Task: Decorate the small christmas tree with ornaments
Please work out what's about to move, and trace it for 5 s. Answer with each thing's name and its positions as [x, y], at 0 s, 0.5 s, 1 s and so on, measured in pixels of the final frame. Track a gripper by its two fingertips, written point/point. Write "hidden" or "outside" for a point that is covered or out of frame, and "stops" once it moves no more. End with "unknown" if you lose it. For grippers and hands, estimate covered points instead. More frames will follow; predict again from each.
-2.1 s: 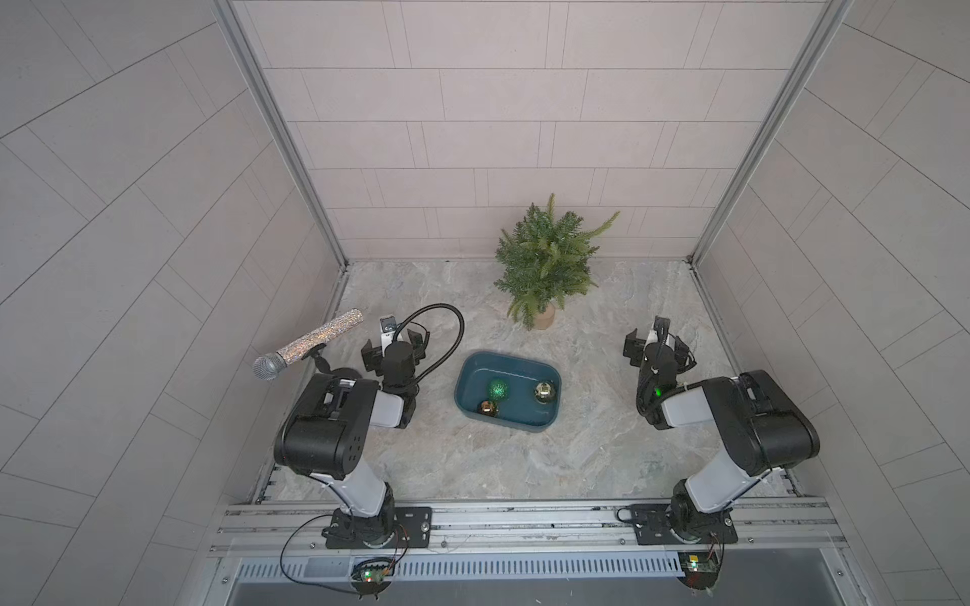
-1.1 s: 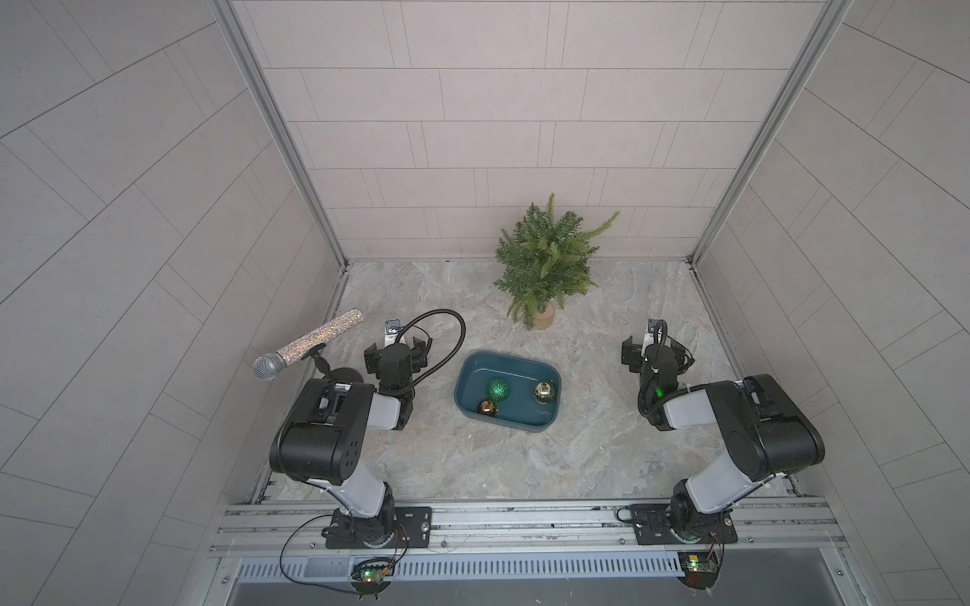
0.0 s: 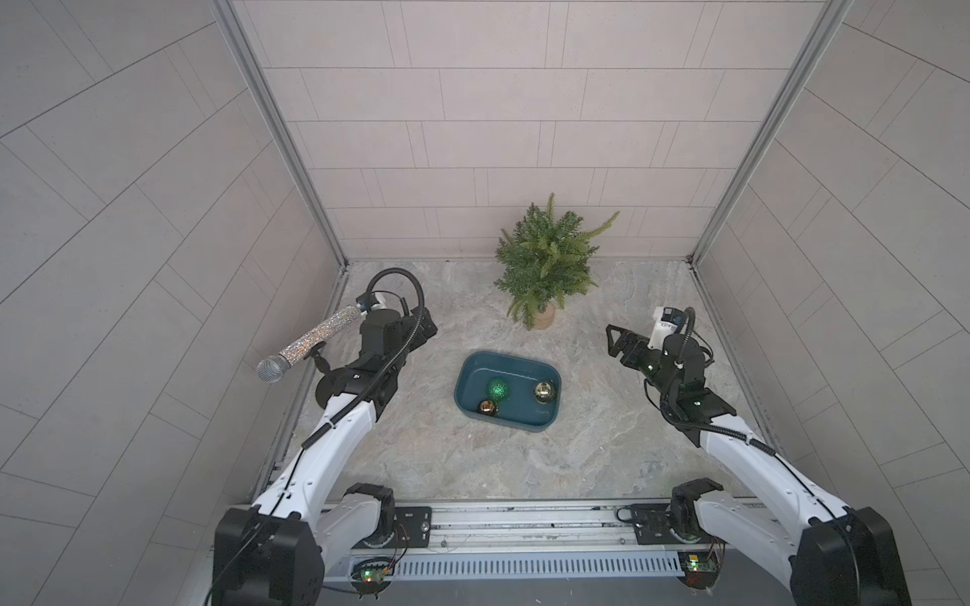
shiny gold ball ornament: [544, 391] [544, 391] [544, 391] hidden hidden hidden hidden hidden [549, 351] [545, 358] [545, 361]
left gripper: [402, 315]/[427, 311] [430, 351]/[446, 362] [437, 353]/[452, 365] [437, 353]/[453, 365] [437, 353]/[453, 365] [437, 353]/[452, 365] [437, 353]/[452, 365] [438, 353]/[454, 364] [464, 352]/[479, 364] [484, 345]/[495, 352] [504, 341]/[511, 344]
right gripper: [611, 351]/[609, 326] [558, 392]/[556, 373] [543, 405]/[535, 388] [532, 408]/[523, 392] [524, 409]/[514, 394] [524, 406]/[514, 390] [524, 404]/[515, 387] [532, 396]/[523, 379] [546, 373]/[537, 358] [542, 370]/[537, 356] [538, 371]/[537, 358]

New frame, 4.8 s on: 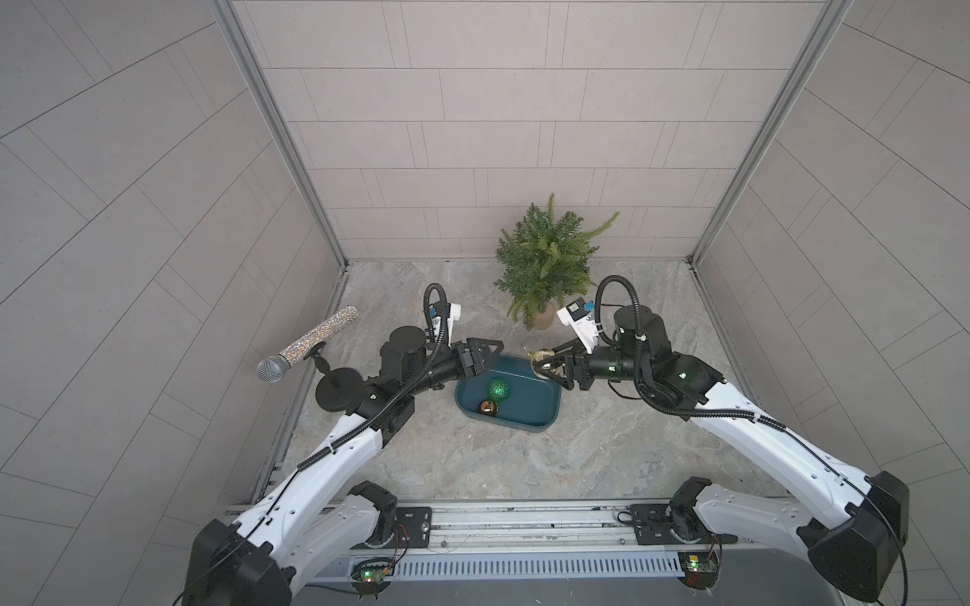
shiny gold ball ornament: [543, 362] [548, 360] [552, 359] [553, 360] [557, 356] [563, 335] [570, 311] [582, 295] [595, 290] [597, 283] [596, 278]
left gripper: [494, 341]/[503, 344] [518, 340]/[523, 343] [537, 339]/[540, 342] [540, 339]/[542, 342] [535, 332]/[537, 335] [541, 314]/[542, 317] [549, 293]/[551, 297] [562, 278]/[564, 282] [578, 272]/[579, 277] [585, 267]/[587, 272] [584, 263]/[585, 267]
right gripper: [537, 371]/[535, 359] [541, 369]/[541, 357] [543, 368]/[546, 356] [544, 368]/[547, 357] [547, 365]/[551, 353] [552, 343]/[558, 332] [559, 318]/[566, 308] [569, 299]/[579, 291] [581, 291]/[594, 286] [584, 285]/[597, 280] [582, 280]/[596, 275]

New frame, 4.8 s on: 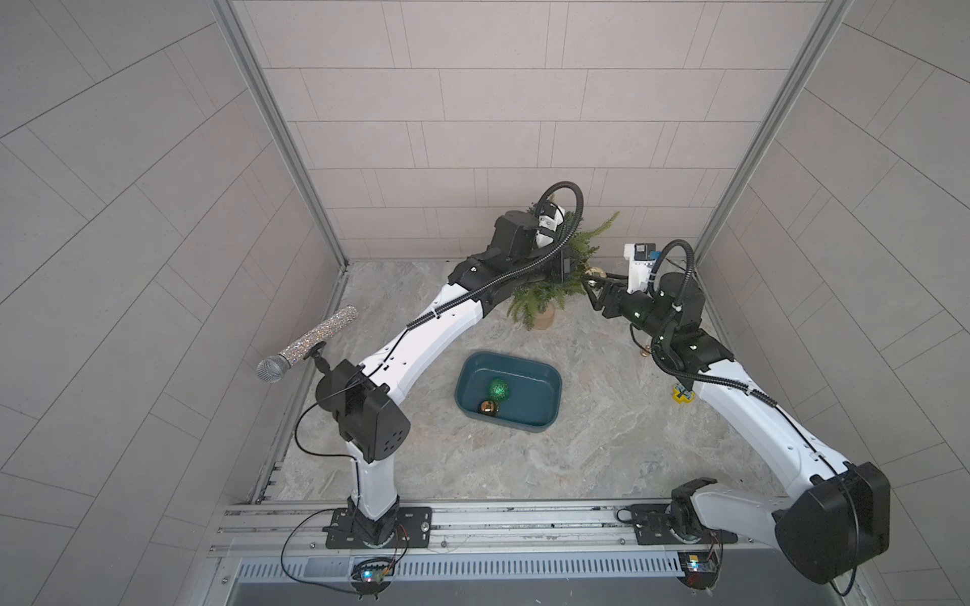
shiny gold ball ornament: [596, 279] [596, 277] [596, 276] [592, 283] [580, 305] [576, 298] [574, 292] [573, 290] [576, 289] [584, 285] [595, 277]
left gripper: [585, 264]/[587, 268] [582, 261]/[584, 266] [579, 259]/[580, 264] [569, 266]/[571, 271] [540, 277]/[543, 285] [552, 286]/[553, 291] [554, 287]/[556, 291] [555, 285]/[556, 289] [555, 280]/[556, 285] [557, 275]/[558, 279] [567, 269]/[568, 273]
right gripper: [582, 280]/[596, 276] [582, 279]/[596, 274] [582, 277]/[596, 273] [580, 285]/[592, 279] [573, 308]/[580, 298] [570, 298]/[577, 292] [568, 292]/[577, 286] [567, 289]/[576, 284] [570, 288]/[580, 283] [580, 283]/[588, 278] [592, 275]/[599, 270]

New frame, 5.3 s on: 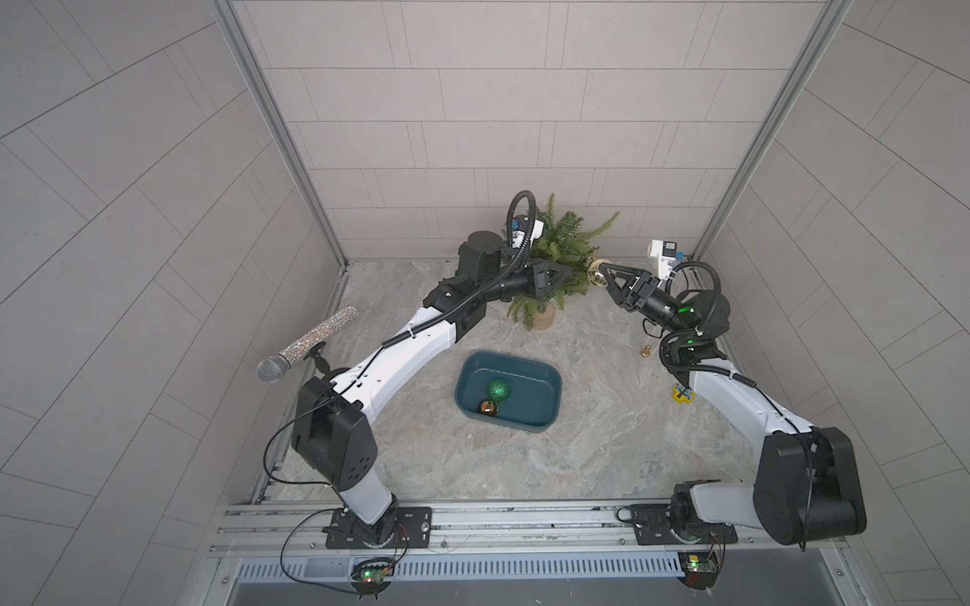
shiny gold ball ornament: [600, 273] [596, 282] [593, 287] [593, 288] [593, 290] [593, 291] [593, 284] [593, 275] [590, 273] [587, 275] [586, 280]
right gripper: [597, 270]/[605, 265] [593, 279]/[600, 274] [591, 284]/[599, 279] [591, 285]/[599, 280] [590, 287]/[597, 283] [588, 288]/[596, 284] [588, 281]/[595, 276] [587, 270]/[594, 266] [584, 268]/[592, 264] [582, 271]/[590, 266] [581, 277]/[589, 271]

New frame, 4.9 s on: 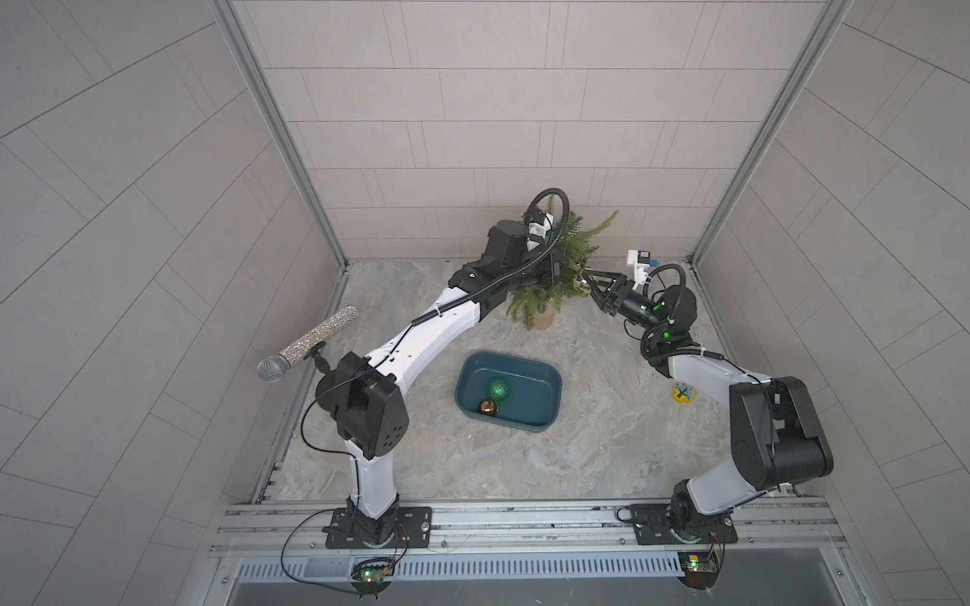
left gripper: [567, 261]/[568, 265] [567, 261]/[568, 265] [567, 261]/[568, 265] [564, 259]/[568, 267] [563, 258]/[567, 269] [552, 271]/[558, 281] [508, 320]/[521, 329] [463, 358]/[476, 366] [451, 363]/[464, 372] stops
right gripper: [580, 276]/[588, 270] [585, 282]/[591, 276] [588, 285]/[594, 279] [593, 291]/[599, 285] [599, 298]/[604, 292] [598, 320]/[603, 314] [563, 369]/[572, 359] [523, 401]/[533, 388] [501, 398]/[509, 381] [492, 394]/[500, 375] [495, 392]/[502, 373]

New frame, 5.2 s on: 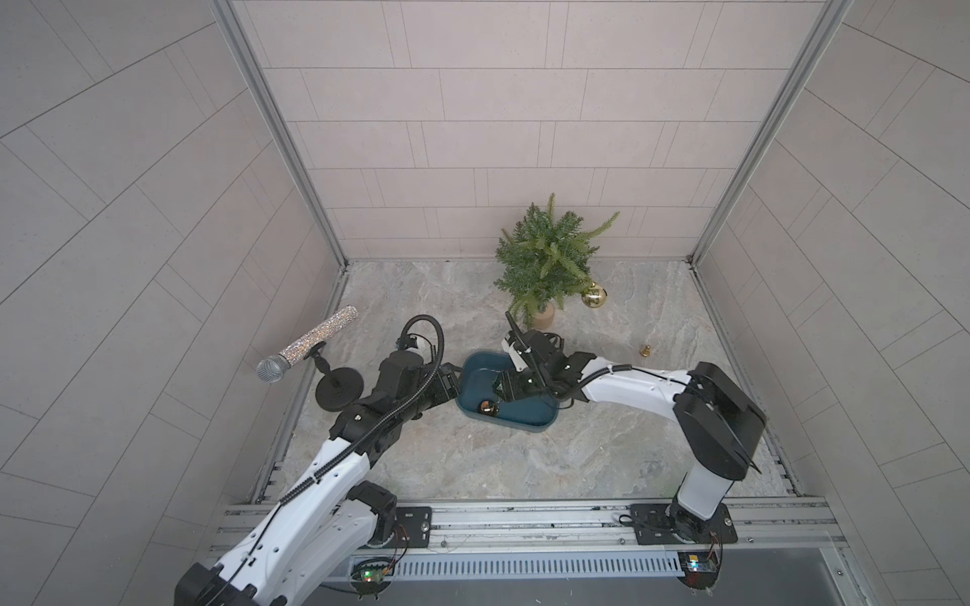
green glitter ball ornament: [503, 385] [539, 343] [565, 305] [573, 269] [577, 254] [576, 249] [571, 247] [569, 243] [571, 240] stops
left gripper: [449, 364]/[462, 370] [465, 340]/[486, 345] [495, 307]/[516, 313] [527, 275]/[541, 282] [541, 264]/[552, 271] [546, 262]/[556, 269] [547, 259]/[556, 266] [546, 255]/[555, 263] [542, 253]/[550, 259] [540, 249]/[547, 255] [543, 244]/[550, 250]
right gripper: [496, 391]/[503, 373] [533, 352]/[541, 338] [555, 311]/[566, 300] [560, 274]/[573, 266] [565, 257]/[577, 251] [564, 254]/[576, 246] [557, 249]/[571, 243] [556, 245]/[569, 238] [559, 241]/[571, 235] stops

